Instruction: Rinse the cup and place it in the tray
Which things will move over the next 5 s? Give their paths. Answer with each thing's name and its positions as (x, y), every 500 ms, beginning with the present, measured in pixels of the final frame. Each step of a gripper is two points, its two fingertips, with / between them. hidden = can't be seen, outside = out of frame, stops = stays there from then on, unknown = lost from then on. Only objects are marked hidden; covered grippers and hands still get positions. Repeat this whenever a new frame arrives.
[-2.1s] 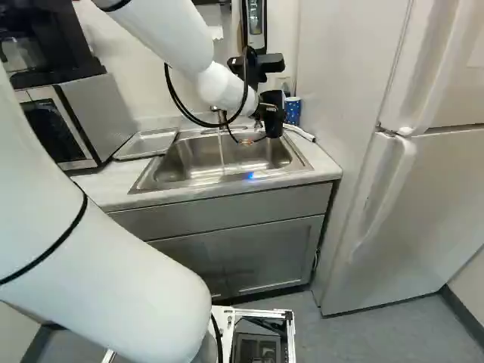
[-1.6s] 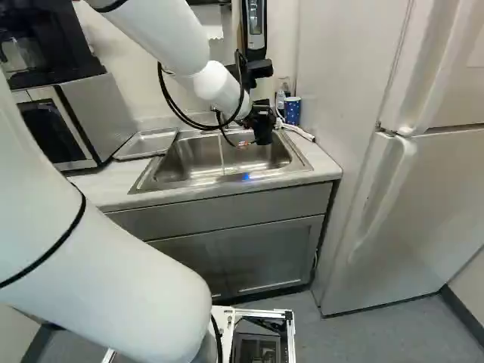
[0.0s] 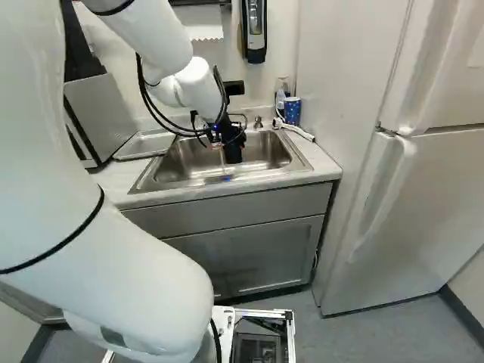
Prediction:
black robot gripper: (220, 139)/(243, 137) (213, 140)/(235, 137) (211, 140)/(233, 137) (211, 139)/(233, 136) (211, 139)/(232, 136) stops

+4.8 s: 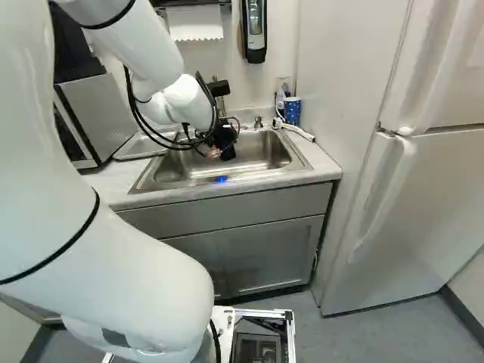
dark plastic cup: (225, 139) (225, 139) (225, 139) (222, 139) (213, 140) (200, 137) (192, 129) (187, 121) (184, 112) stops
black robot gripper: (213, 136)/(235, 133) (213, 136)/(235, 133) (213, 136)/(235, 133) (211, 136)/(232, 133) (202, 137)/(224, 134) (190, 134)/(211, 131) (181, 126)/(203, 123) (176, 118)/(198, 114) (172, 110)/(195, 106) stops

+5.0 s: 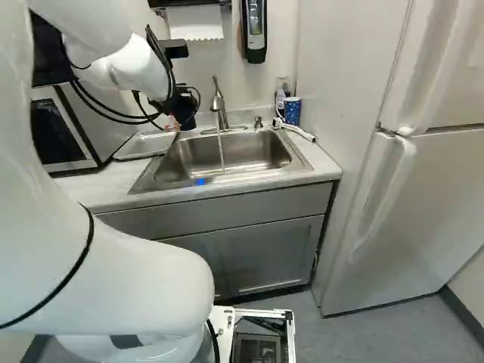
black robot gripper: (172, 107)/(194, 103) (172, 107)/(194, 103) (170, 105)/(192, 104) (167, 102)/(189, 108) (168, 99)/(188, 111) (170, 96)/(186, 112) (173, 93)/(184, 113) (176, 91)/(181, 113) (181, 90)/(177, 113) (185, 91)/(174, 111) (188, 94)/(172, 110)

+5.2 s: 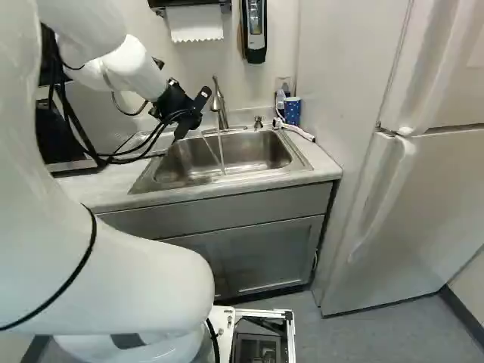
dark plastic cup: (182, 104) (182, 103) (182, 101) (181, 101) (180, 102) (179, 104) (179, 106) (178, 107) (178, 108) (177, 109) (174, 109)
black robot gripper: (189, 95)/(171, 110) (188, 94)/(172, 110) (185, 91)/(174, 112) (179, 90)/(178, 113) (175, 92)/(182, 113) (171, 94)/(185, 113) (169, 97)/(187, 113) (168, 100)/(188, 111) (167, 103)/(188, 108) (166, 106)/(188, 104) (162, 107)/(185, 102)

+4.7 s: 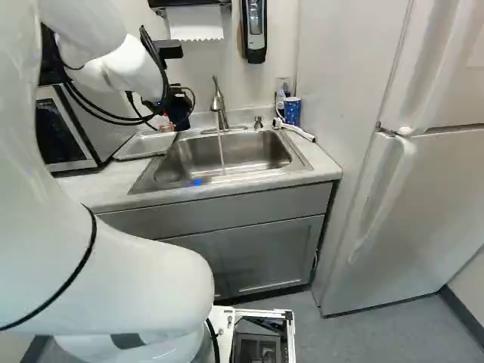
dark plastic cup: (177, 109) (171, 109) (162, 110) (155, 116) (151, 124) (152, 129) stops
black robot gripper: (166, 107)/(188, 103) (160, 107)/(183, 102) (151, 108)/(174, 104) (144, 115)/(167, 110) (140, 122)/(162, 117) (141, 127)/(163, 122) (136, 128)/(169, 121) (132, 122)/(170, 115) (130, 114)/(167, 106) (128, 104)/(166, 97) (133, 95)/(171, 88)

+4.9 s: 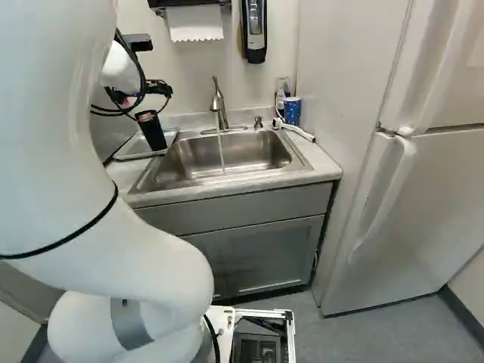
black robot gripper: (131, 98)/(169, 90) (140, 85)/(179, 78) (148, 73)/(188, 67) (154, 72)/(194, 66) (159, 67)/(198, 60) (168, 65)/(207, 59) (178, 64)/(217, 58) (184, 64)/(222, 57) (184, 65)/(223, 60) (184, 68)/(220, 64) (184, 69)/(219, 65)

